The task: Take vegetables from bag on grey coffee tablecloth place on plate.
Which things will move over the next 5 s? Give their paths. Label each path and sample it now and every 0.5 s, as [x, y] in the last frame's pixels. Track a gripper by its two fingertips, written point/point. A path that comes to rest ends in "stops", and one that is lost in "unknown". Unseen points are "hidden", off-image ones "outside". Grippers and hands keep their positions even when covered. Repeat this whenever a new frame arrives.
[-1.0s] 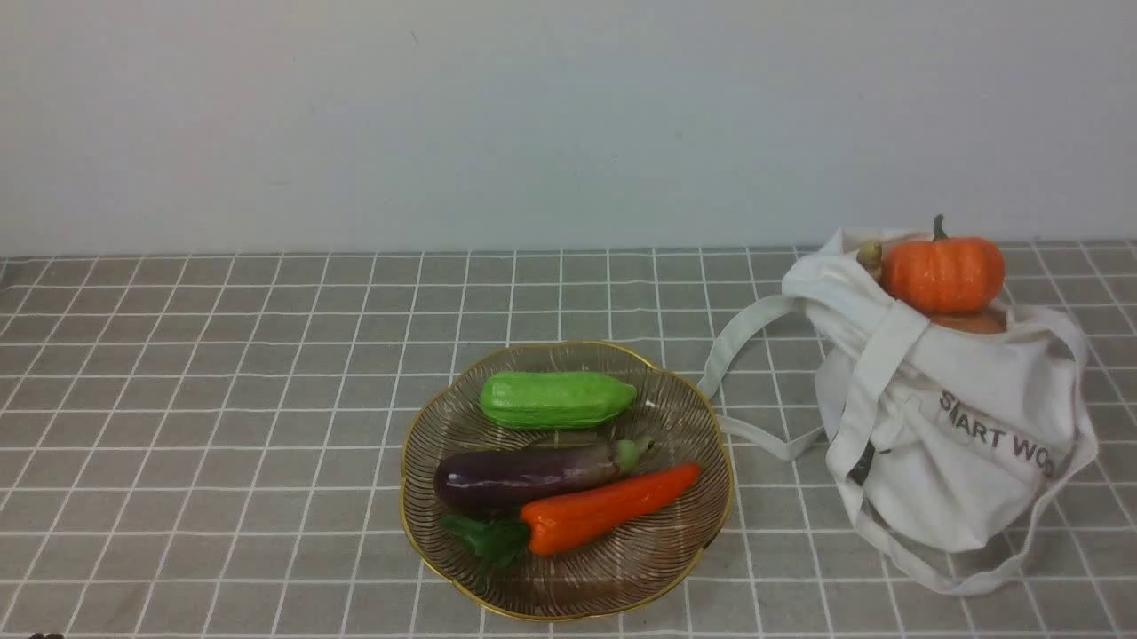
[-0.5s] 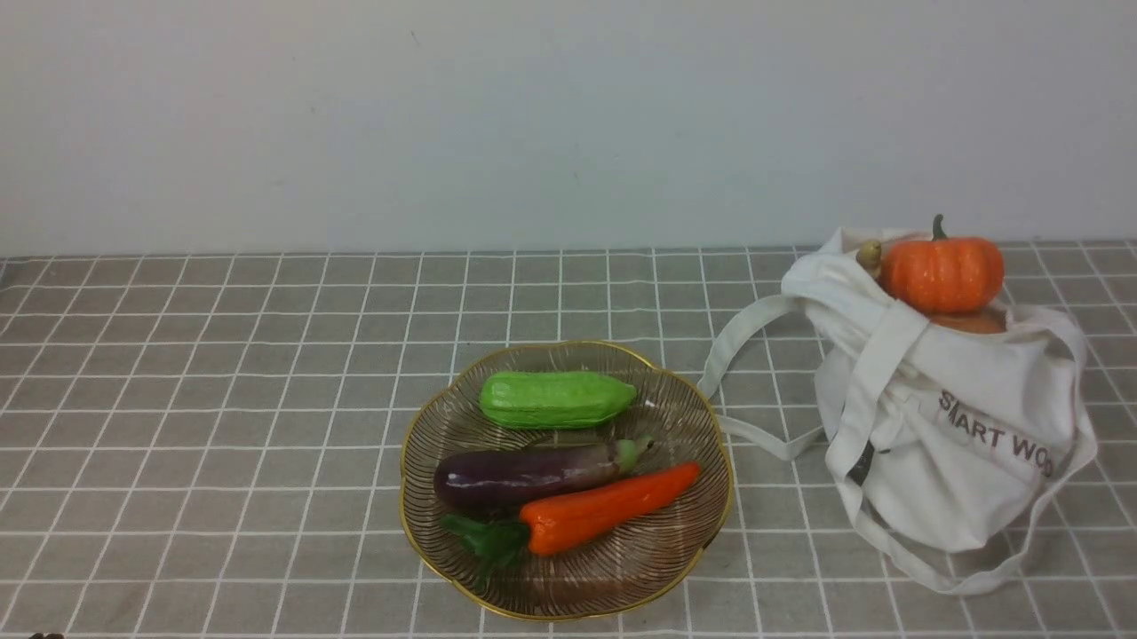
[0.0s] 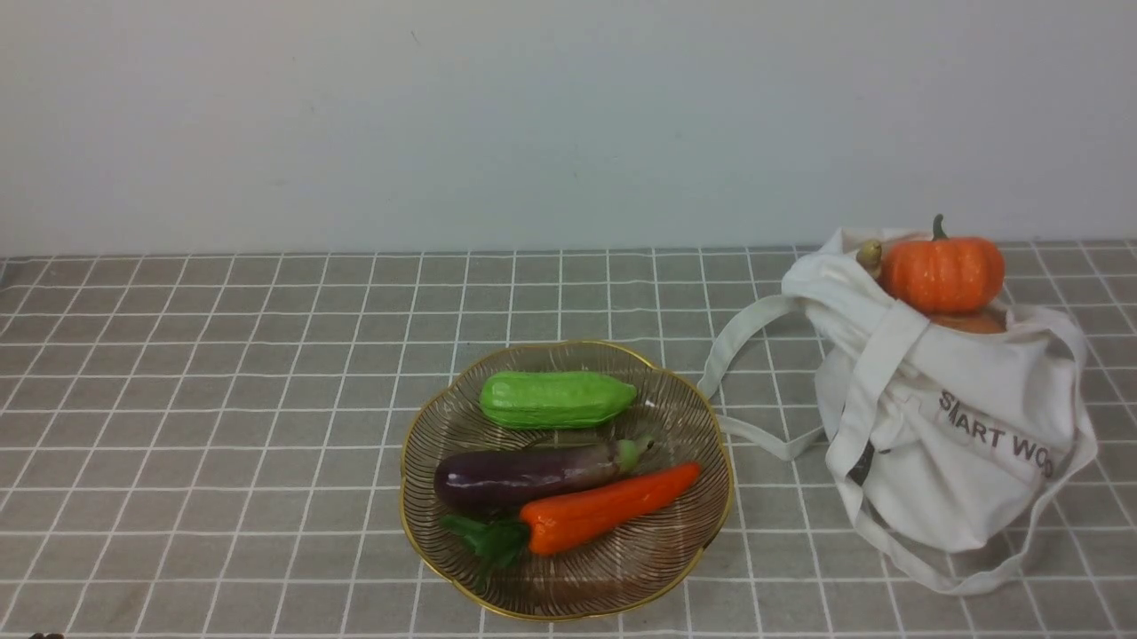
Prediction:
small orange pumpkin: [943, 273] [943, 273] [943, 273] [943, 273] [943, 273] [943, 272] [973, 240] [954, 135] [652, 298] [554, 428] [565, 437]
purple eggplant: [533, 474] [533, 474] [533, 474] [533, 474] [533, 474] [533, 474] [533, 474] [533, 474] [531, 476] [521, 485] [513, 501]
robot's right gripper: outside outside outside outside [1031, 115]/[1041, 116] [916, 223]/[974, 232] [949, 218]/[957, 219] [970, 63]/[978, 64] [586, 242]/[593, 238] [519, 380]/[536, 368] [532, 342]/[581, 303]

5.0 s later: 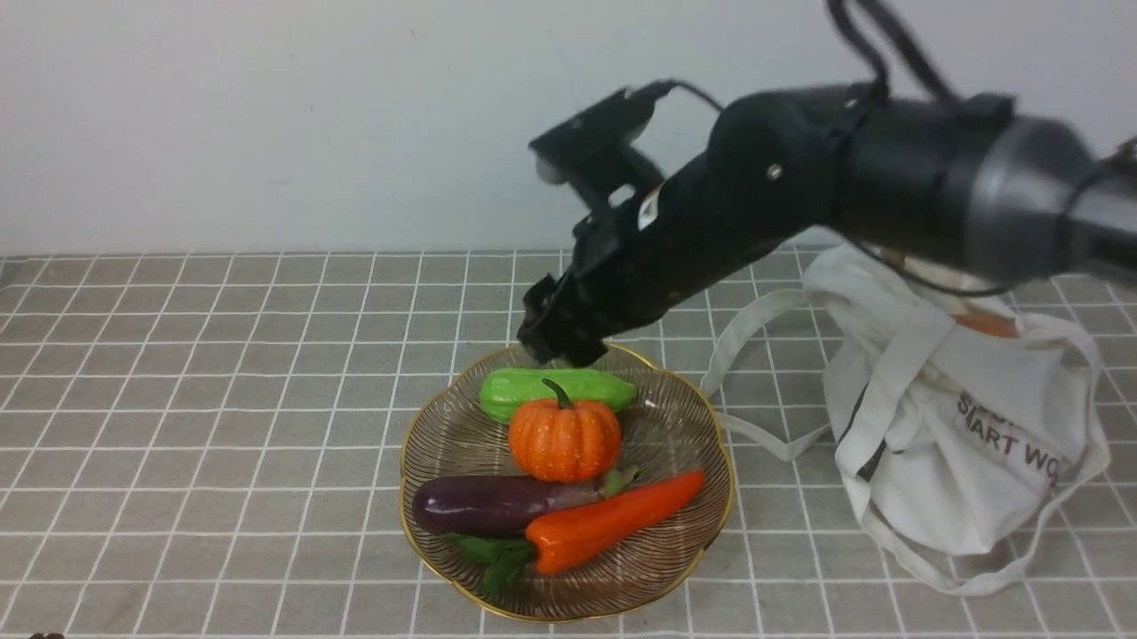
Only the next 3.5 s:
robot's right gripper: [532, 342]/[581, 303] outside outside outside outside outside outside outside

